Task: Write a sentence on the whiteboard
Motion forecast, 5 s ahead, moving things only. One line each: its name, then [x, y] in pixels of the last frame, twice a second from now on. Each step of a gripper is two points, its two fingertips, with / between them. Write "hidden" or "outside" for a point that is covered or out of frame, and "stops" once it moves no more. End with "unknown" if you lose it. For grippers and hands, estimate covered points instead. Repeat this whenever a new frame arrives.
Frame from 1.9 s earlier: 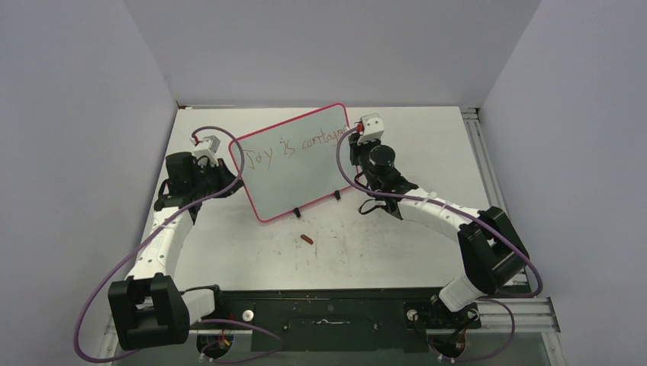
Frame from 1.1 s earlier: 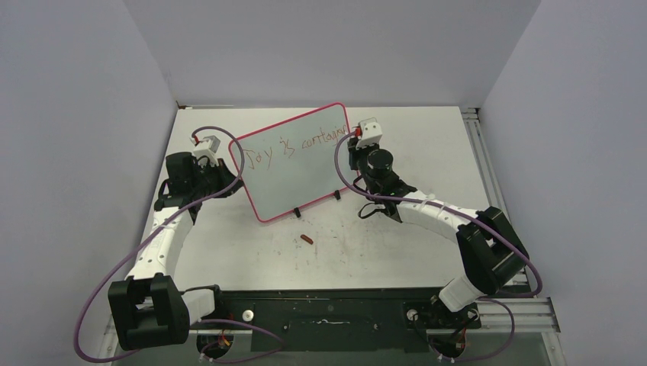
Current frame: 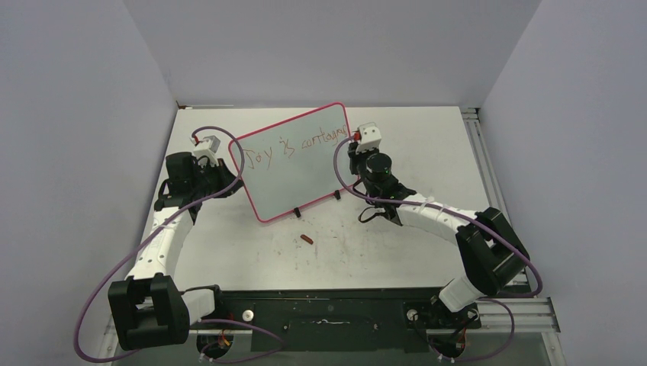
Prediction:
white marker pen: [353, 148] [353, 151] [356, 154] [355, 154] [354, 154] [362, 153] [374, 152] [384, 152] [388, 164] [390, 168] [391, 169]
robot's left gripper: [242, 182]/[243, 182] [242, 182]/[243, 182] [242, 182]/[243, 182] [242, 182]/[243, 182] [242, 182]/[243, 182] [242, 182]/[243, 182] [237, 182]/[248, 182] [221, 180]/[244, 179] [261, 213]/[280, 211] [293, 242]/[309, 237] [301, 238]/[311, 235]
robot's right gripper: [350, 148]/[354, 146] [353, 151]/[357, 150] [354, 152]/[358, 151] [354, 153]/[358, 152] [354, 153]/[358, 152] [353, 153]/[357, 152] [367, 141]/[371, 140] [383, 151]/[388, 150] [386, 162]/[390, 162] [389, 168]/[393, 167] [389, 170]/[393, 169]

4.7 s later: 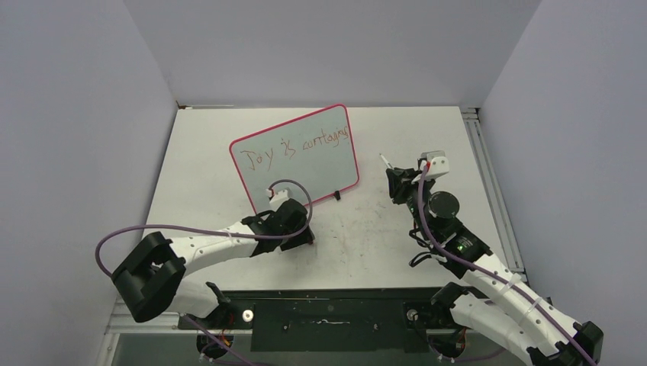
white marker pen: [391, 169] [391, 170] [391, 170] [389, 171] [383, 175] [371, 185] [350, 203] [329, 221] [324, 214] [324, 207] [322, 205]
red marker cap: [306, 239] [306, 239] [307, 239] [307, 237] [308, 236] [308, 228] [307, 206] [305, 185] stops
robot's left gripper: [298, 241]/[312, 236] [301, 238]/[311, 235] [304, 233]/[312, 232] [302, 233]/[308, 233] [305, 232]/[309, 232] [310, 209]/[313, 208] [304, 182]/[306, 180] [300, 179]/[301, 177] stops
robot's right gripper: [389, 169]/[394, 168] [389, 170]/[393, 169] [389, 170]/[393, 169] [388, 171]/[392, 170] [386, 173]/[390, 173] [371, 184]/[374, 182] [337, 210]/[341, 207] [325, 223]/[329, 220] [322, 214]/[326, 212] [322, 207]/[327, 205] [320, 206]/[324, 204]

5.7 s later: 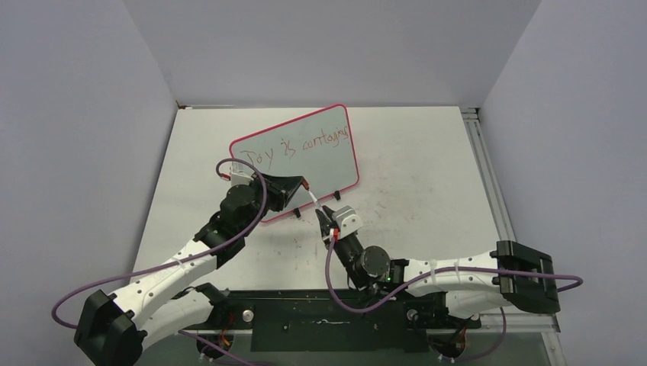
white marker pen: [317, 204] [317, 204] [318, 202] [314, 199] [310, 195] [307, 190] [309, 183] [322, 179] [337, 174] [332, 179] [328, 183]
red marker cap: [305, 184] [305, 184] [305, 183] [303, 181] [300, 179] [299, 175] [303, 167] [315, 163] [326, 157] [319, 163] [314, 169]
robot's left gripper: [300, 179]/[301, 177] [300, 179]/[301, 177] [300, 179]/[301, 177] [301, 180]/[302, 177] [299, 179]/[300, 177] [295, 174]/[295, 172] [306, 178]/[306, 177] [299, 182]/[306, 172] [299, 171]/[309, 164] [309, 164]/[317, 162] [311, 163]/[316, 160]
robot's right gripper: [317, 208]/[322, 206] [317, 208]/[321, 206] [319, 205]/[323, 203] [315, 201]/[320, 198] [309, 196]/[313, 194] [304, 190]/[308, 188] [310, 180]/[314, 178] [319, 179]/[324, 178] [344, 169]/[349, 168] [332, 181]/[336, 179] [327, 185]/[331, 182]

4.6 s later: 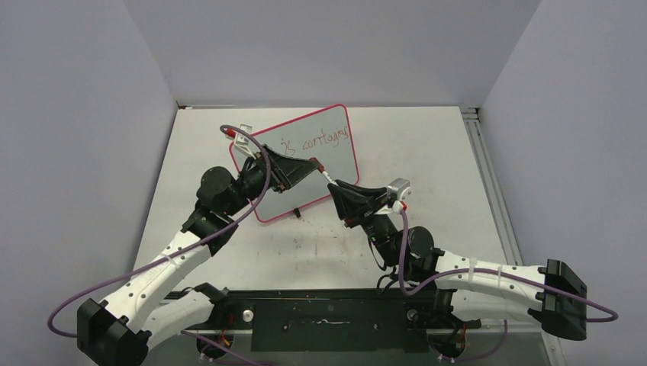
white marker pen: [331, 180] [327, 184] [323, 184] [320, 184] [317, 184] [315, 185] [316, 185] [336, 179] [378, 180] [390, 199] [391, 208]
red marker cap: [317, 165] [313, 169] [310, 169] [307, 169] [304, 169] [303, 170] [305, 168] [328, 163] [376, 164] [387, 187] [390, 222]
robot's left gripper: [309, 165]/[317, 161] [311, 162]/[315, 160] [311, 159]/[312, 158] [309, 159]/[311, 158] [306, 158]/[307, 157] [305, 159]/[306, 158] [306, 161]/[307, 161] [284, 172]/[301, 169] [217, 162]/[243, 155] [184, 185]/[215, 175] [178, 186]/[211, 175]
robot's right gripper: [330, 182]/[334, 180] [326, 185]/[330, 183] [322, 188]/[326, 185] [320, 187]/[324, 184] [316, 185]/[320, 182] [314, 185]/[318, 182] [311, 188]/[315, 185] [333, 181]/[338, 179] [381, 178]/[386, 178] [387, 194]/[390, 194] [379, 200]/[401, 202]

